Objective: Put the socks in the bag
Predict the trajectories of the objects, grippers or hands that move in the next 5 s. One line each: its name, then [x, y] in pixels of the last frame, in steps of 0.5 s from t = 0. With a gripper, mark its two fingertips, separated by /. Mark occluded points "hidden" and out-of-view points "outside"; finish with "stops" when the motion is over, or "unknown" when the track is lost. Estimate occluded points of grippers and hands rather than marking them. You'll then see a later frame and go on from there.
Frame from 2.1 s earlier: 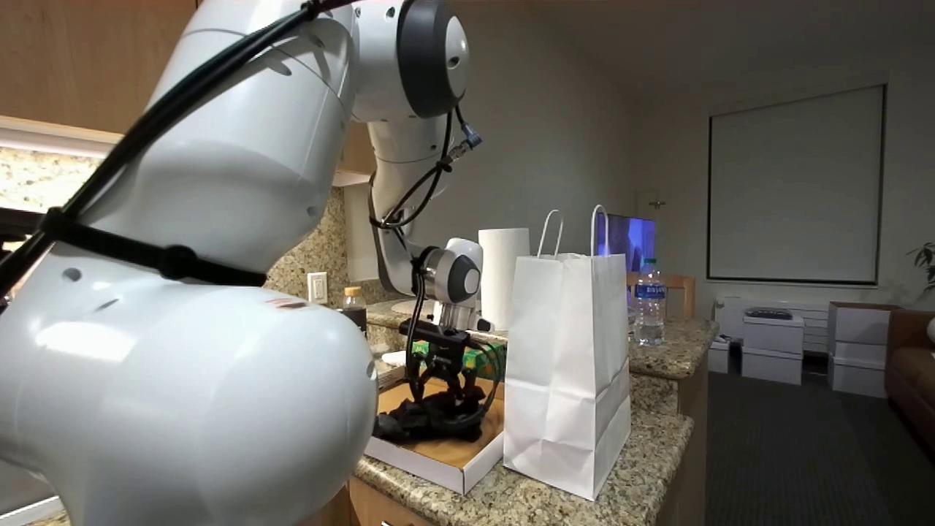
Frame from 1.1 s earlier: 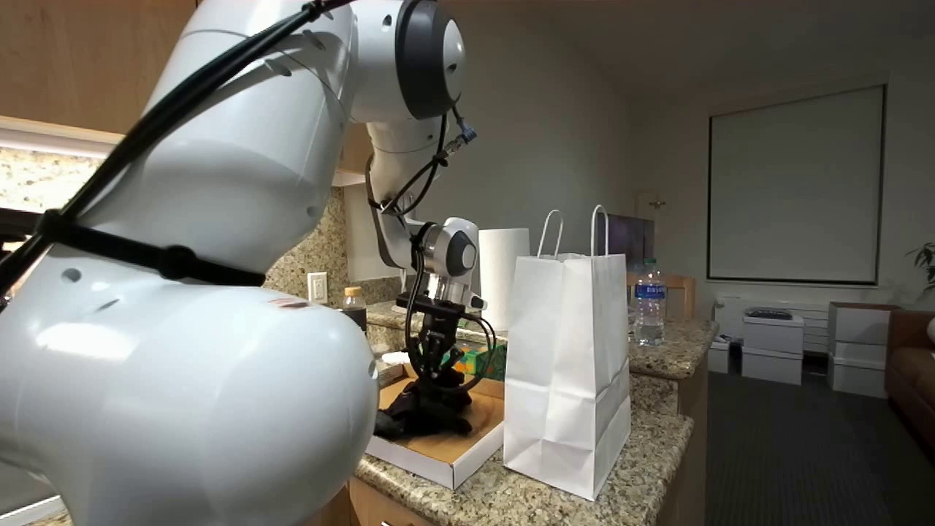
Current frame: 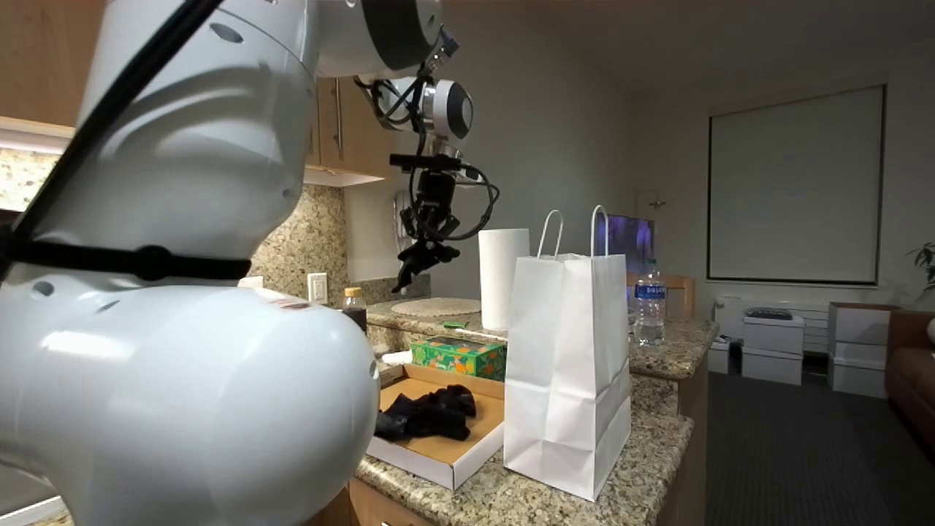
black sock: [422, 260] [464, 210] [503, 165] [524, 175] [542, 169] [585, 179] [628, 188] [605, 202] [582, 216] [581, 233] [589, 244]
gripper: [423, 259]/[419, 258] [455, 190]/[451, 189] [505, 167]/[503, 167] [525, 177]/[523, 177] [547, 162]/[545, 162] [612, 145]/[609, 144] [629, 189]/[626, 189] [609, 191]/[607, 191] [579, 223]/[577, 223] [580, 247]/[577, 247] [588, 241]/[574, 239]

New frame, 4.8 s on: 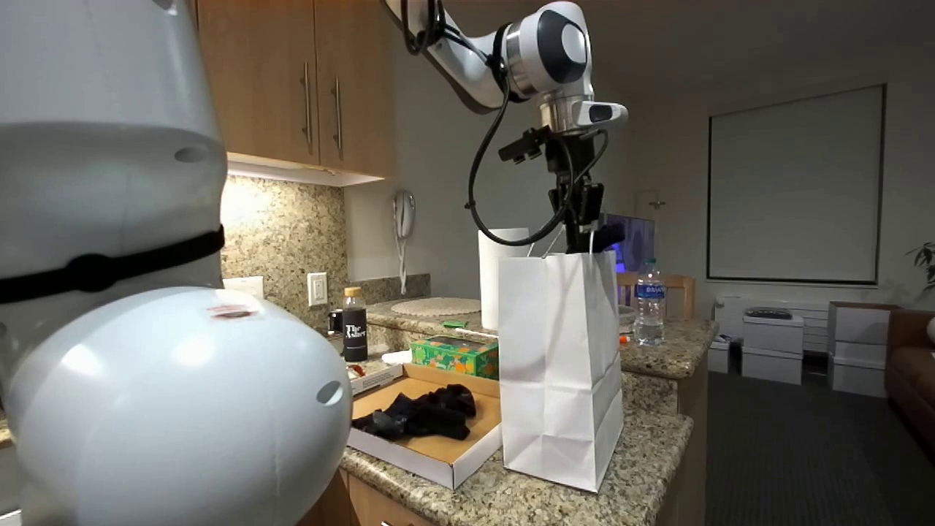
gripper: [585, 247]/[576, 246] [591, 229]/[570, 227] [589, 193]/[565, 189] [526, 172]/[501, 165] [486, 226]/[461, 216] [445, 276]/[419, 266] [444, 282]/[419, 273] [441, 295]/[410, 292] [432, 327]/[400, 322] [435, 336]/[403, 330] [437, 356]/[406, 348]

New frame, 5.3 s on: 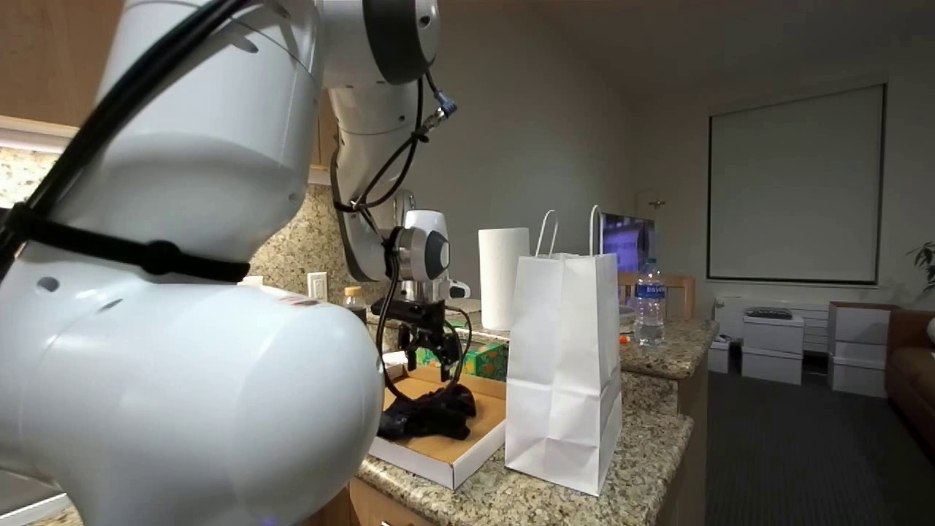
black sock: [431, 413] [430, 414] [430, 415] [430, 414] [428, 398] [423, 349] [419, 298] [438, 222] [491, 167] [532, 159] [550, 191]
gripper: [444, 378]/[414, 369] [444, 416]/[414, 406] [434, 414]/[418, 409] [430, 413]/[424, 411] [429, 392]/[423, 390] [427, 333]/[420, 331] [428, 283]/[420, 282] [443, 208]/[436, 207] [497, 150]/[490, 148] [534, 142]/[528, 139] [559, 170]/[554, 166]

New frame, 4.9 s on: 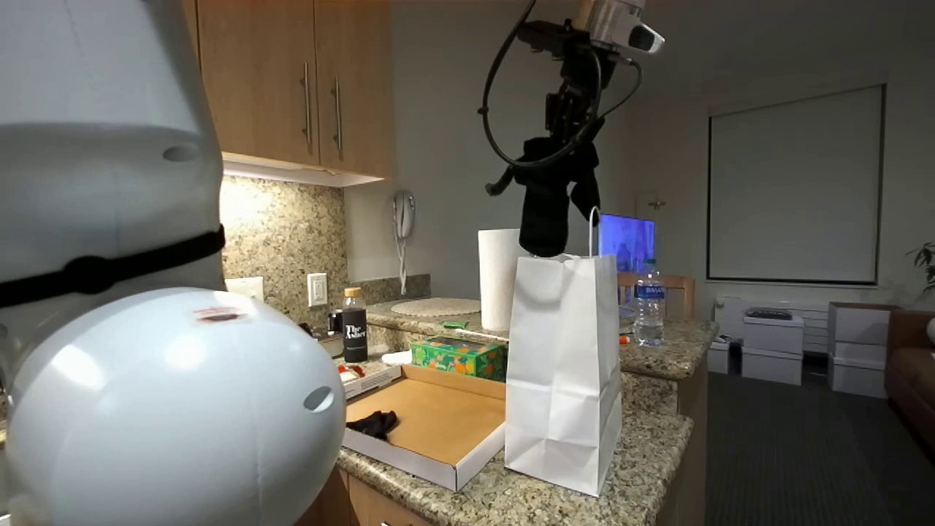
black sock: [549, 188] [558, 209] [556, 220] [553, 231] [551, 241] [551, 242] [552, 242] [554, 242] [560, 239] stops
gripper: [557, 166]/[552, 162] [566, 194]/[562, 189] [560, 220]/[556, 215] [557, 235]/[553, 230] [559, 247]/[554, 240] [566, 244]/[553, 226] [570, 238]/[552, 214] [570, 228]/[550, 204] [547, 172]/[519, 156] [524, 187]/[495, 173] [537, 223]/[510, 207]

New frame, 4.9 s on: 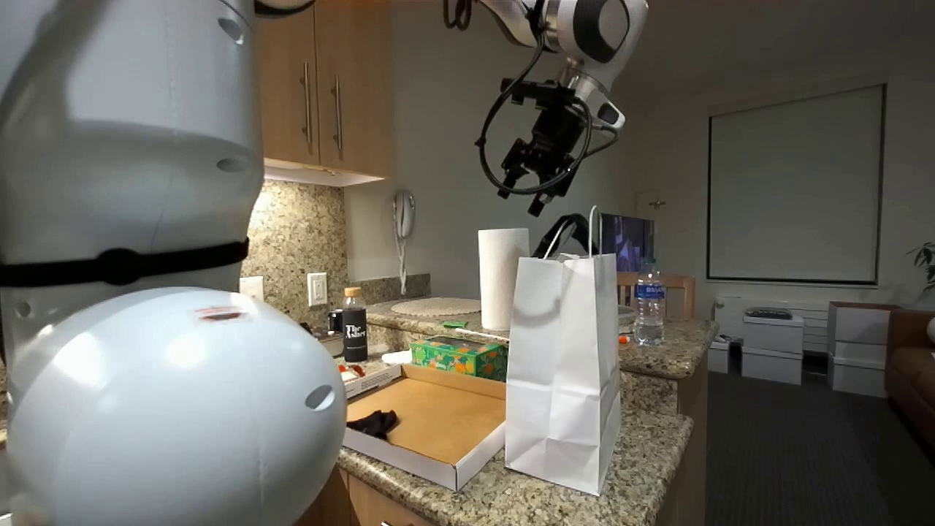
gripper: [532, 215]/[504, 199] [552, 237]/[527, 219] [544, 242]/[517, 225] [538, 240]/[515, 229] [540, 236]/[520, 231] [548, 237]/[522, 230] [552, 249]/[526, 240] [550, 258]/[536, 254] [541, 256]/[540, 255] [540, 250]/[538, 249] [536, 218]/[534, 218]

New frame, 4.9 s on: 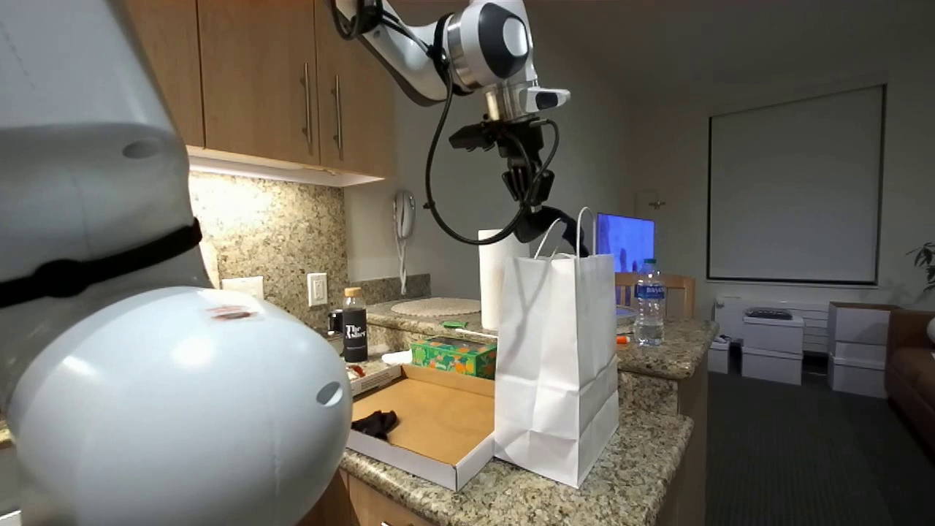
black sock: [552, 229] [554, 210] hidden hidden hidden hidden hidden hidden hidden hidden hidden
gripper: [536, 224]/[534, 223] [541, 189]/[539, 188] [547, 196]/[545, 194] [550, 204]/[539, 194] [547, 199]/[525, 183] [483, 195]/[456, 183] [442, 248]/[410, 237] [435, 308]/[397, 299] [412, 364]/[374, 354] [404, 393]/[366, 385] [393, 413]/[353, 406]

